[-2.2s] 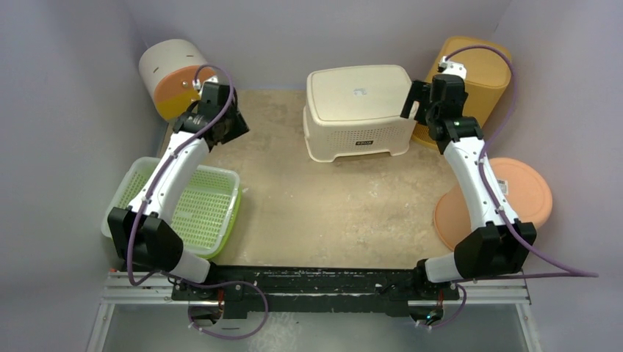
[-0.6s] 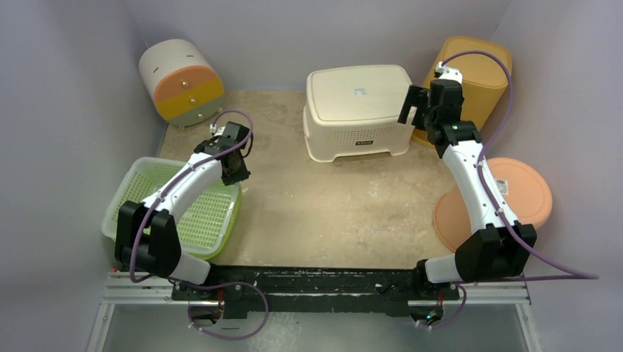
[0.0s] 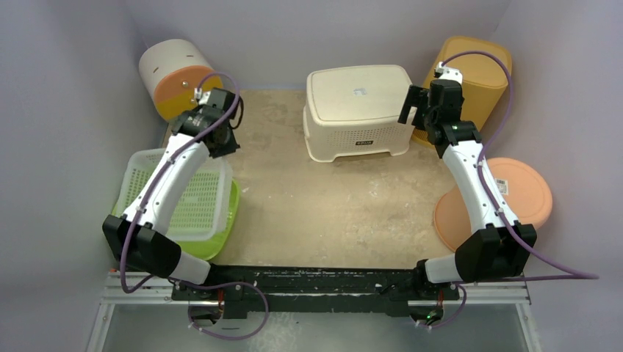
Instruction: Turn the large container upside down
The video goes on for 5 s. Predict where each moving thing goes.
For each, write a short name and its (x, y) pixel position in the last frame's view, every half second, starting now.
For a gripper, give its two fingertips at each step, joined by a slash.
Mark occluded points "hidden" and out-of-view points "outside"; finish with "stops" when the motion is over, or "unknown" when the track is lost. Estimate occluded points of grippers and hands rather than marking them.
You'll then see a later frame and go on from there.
white perforated basket: (176, 193) (213, 168) (232, 144) (253, 123) (287, 127) (291, 149) (312, 177) (347, 181) (363, 195) (371, 197) (374, 198)
green plastic tub: (176, 211) (194, 193) stops
robot's left gripper: (223, 152)/(226, 151) (203, 116)/(206, 114) (192, 97)/(195, 95) (223, 67)/(225, 65) (262, 72)/(263, 70) (261, 93)/(262, 91) (281, 122)/(281, 120) (307, 133)/(307, 131) (310, 165)/(311, 163) (318, 169)/(319, 168) (310, 174)/(319, 168)
robot's right gripper: (406, 113)/(436, 120) (408, 113)/(438, 120) (410, 113)/(440, 120) (419, 98)/(450, 108) (428, 94)/(459, 105) (433, 93)/(465, 105) (435, 92)/(466, 104) (436, 95)/(467, 108) (433, 100)/(464, 113) (433, 103)/(463, 116) (431, 107)/(462, 119)

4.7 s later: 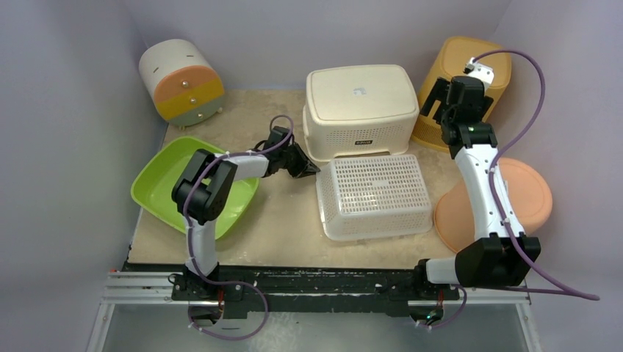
green plastic tub: (195, 189) (195, 189) (195, 189) (195, 189) (203, 184) (220, 173) (266, 137) (274, 129) (257, 133) (243, 136) (243, 140)
robot's left gripper: (318, 171)/(319, 170) (302, 173)/(313, 167) (249, 168)/(264, 166) (238, 194)/(253, 193) (246, 199)/(248, 199) (261, 136)/(263, 135) (273, 109)/(274, 108) (272, 93)/(272, 92) (252, 116)/(252, 115) (226, 129)/(226, 128) (234, 173)/(235, 171)
robot's right gripper: (432, 105)/(463, 117) (431, 107)/(461, 119) (426, 107)/(456, 118) (423, 108)/(452, 119) stops

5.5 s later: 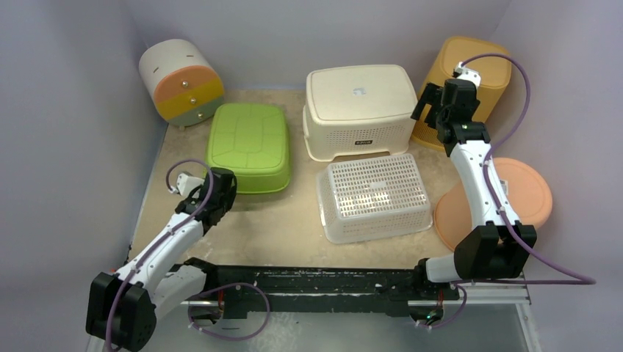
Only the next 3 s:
robot's left gripper: (230, 192)/(230, 191) (230, 201)/(233, 196) (221, 191)/(232, 178) (223, 164)/(240, 154) (234, 118)/(255, 112) (242, 118)/(263, 114) (243, 119)/(266, 115)
robot's right gripper: (420, 110)/(449, 121) (419, 111)/(448, 121) (406, 110)/(437, 118) (322, 116)/(353, 109) (310, 108)/(340, 98) (317, 104)/(349, 99) (318, 105)/(349, 101)

